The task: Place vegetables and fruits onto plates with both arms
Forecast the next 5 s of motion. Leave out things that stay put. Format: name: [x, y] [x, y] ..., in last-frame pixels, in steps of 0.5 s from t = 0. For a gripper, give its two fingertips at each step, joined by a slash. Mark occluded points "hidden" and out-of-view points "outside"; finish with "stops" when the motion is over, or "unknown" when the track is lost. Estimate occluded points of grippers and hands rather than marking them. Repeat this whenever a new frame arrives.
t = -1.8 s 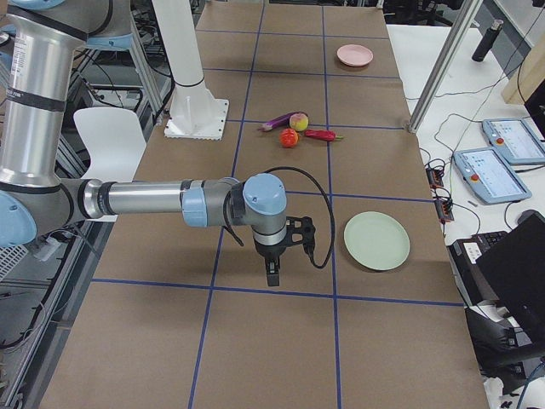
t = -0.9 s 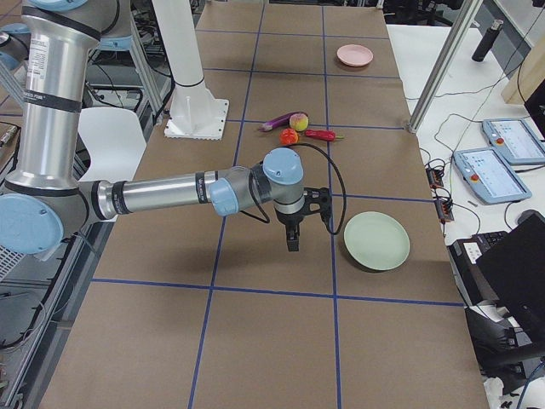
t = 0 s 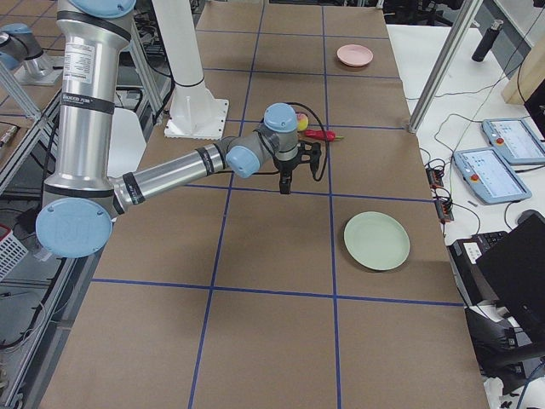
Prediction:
red pomegranate: hidden hidden [290, 138] [290, 138] [290, 138] [290, 138] [294, 141] [310, 146] [327, 152] [341, 177] [354, 208]
robot's right gripper: [291, 170]/[288, 192] [287, 151]/[282, 171] [289, 133]/[284, 148] [290, 121]/[285, 136] [291, 124]/[287, 139] [292, 131]/[289, 144] [291, 134]/[288, 146] [296, 129]/[294, 140] [323, 138]/[325, 152] [350, 186]/[360, 201] [362, 219]/[374, 237]

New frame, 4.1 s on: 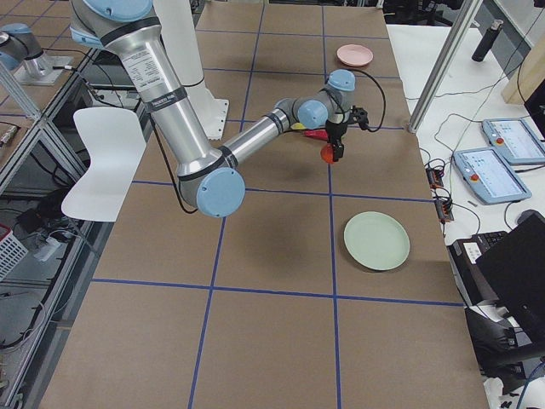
red pomegranate: [330, 153] [344, 184] [357, 215] [363, 231] stops
robot's right gripper: [330, 147]/[334, 161] [354, 198]/[365, 214] [363, 218]/[375, 238] [360, 176]/[364, 196] [339, 127]/[335, 144] [313, 103]/[307, 116] [300, 109]/[294, 120] [299, 110]/[294, 120] [299, 113]/[295, 123] [298, 117]/[294, 126] [303, 115]/[301, 123]

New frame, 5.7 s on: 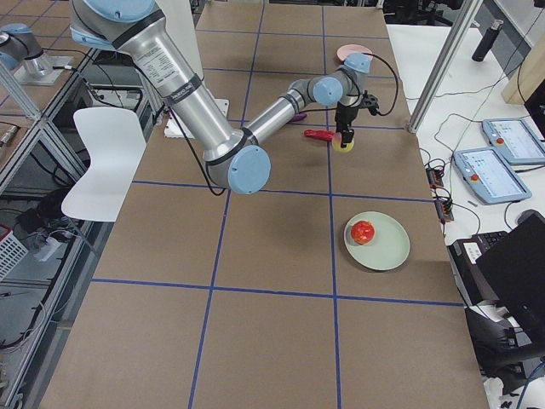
yellow-pink peach: [342, 142] [365, 188] [374, 210] [373, 214] [372, 219] [372, 220] [374, 221] stops
robot's left gripper: outside outside outside outside outside [321, 4]/[318, 10] [318, 26]/[316, 31] [308, 55]/[309, 62] [297, 70]/[299, 80] [289, 86]/[295, 97] [289, 98]/[296, 109]
robot's right gripper: [337, 135]/[341, 147] [360, 180]/[367, 195] [373, 211]/[381, 227] [376, 213]/[385, 231] [375, 195]/[382, 216] [367, 188]/[373, 208] [361, 190]/[367, 211] [341, 203]/[347, 225] [305, 244]/[312, 270] [268, 259]/[269, 288] [259, 263]/[261, 294]

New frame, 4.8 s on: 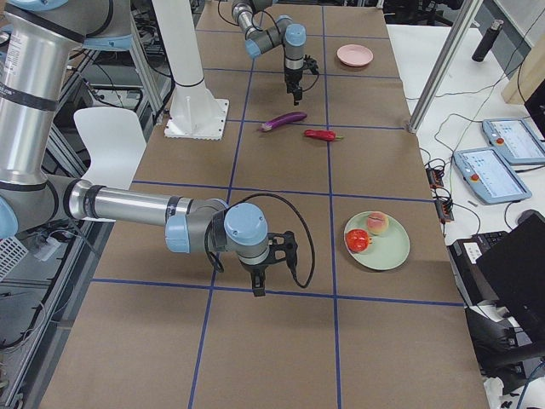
purple eggplant: [284, 120] [284, 120] [284, 120] [287, 117] [292, 113] [310, 89] [326, 70] [337, 58] [347, 48] stops
robot's left gripper: [289, 94]/[295, 106] [288, 102]/[294, 113] [288, 111]/[295, 122] [289, 116]/[294, 122] [294, 113]/[297, 118] [318, 89]/[318, 93] [342, 59]/[339, 64] [353, 51]/[349, 54] [357, 47]/[351, 55] [357, 55]/[354, 66] [335, 84]/[337, 93]
robot's right gripper: [259, 258]/[261, 288] [259, 271]/[262, 303] stops

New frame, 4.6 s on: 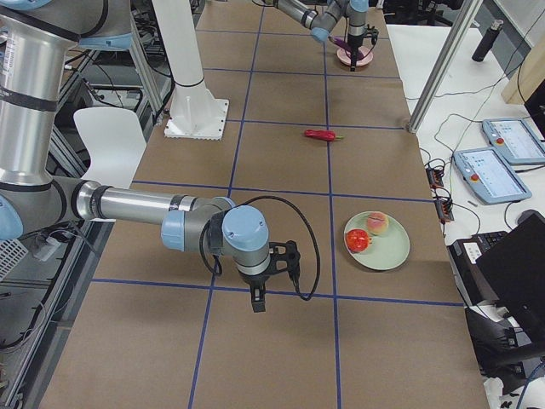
red chili pepper: [322, 135] [322, 135] [322, 135] [322, 135] [322, 135] [322, 135] [322, 135] [329, 122] [343, 100] [356, 78] [359, 64]
robot's left gripper: [353, 62]/[351, 72] [327, 93]/[329, 102] [315, 119]/[316, 129] [317, 124]/[318, 135] [314, 129]/[315, 140] [313, 132]/[313, 140] [314, 133]/[314, 139] [317, 132]/[317, 135] [332, 110]/[332, 112] [350, 78]/[350, 80] [358, 52]/[356, 54]

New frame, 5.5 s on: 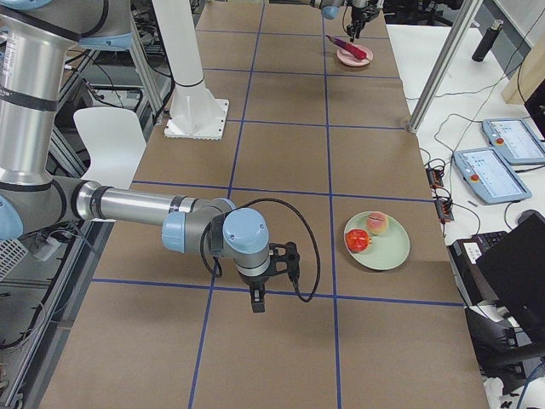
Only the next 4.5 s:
robot's left gripper: [356, 41]/[351, 43] [353, 36]/[343, 42] [347, 16]/[342, 23] outside/[318, 0] outside outside outside stops
robot's right gripper: [259, 272]/[260, 304] [259, 272]/[260, 304] [260, 269]/[262, 301] [260, 268]/[262, 300] [260, 269]/[261, 301] [260, 268]/[262, 300] [259, 269]/[261, 301] [263, 264]/[264, 295] [268, 258]/[268, 289] [268, 256]/[269, 288]

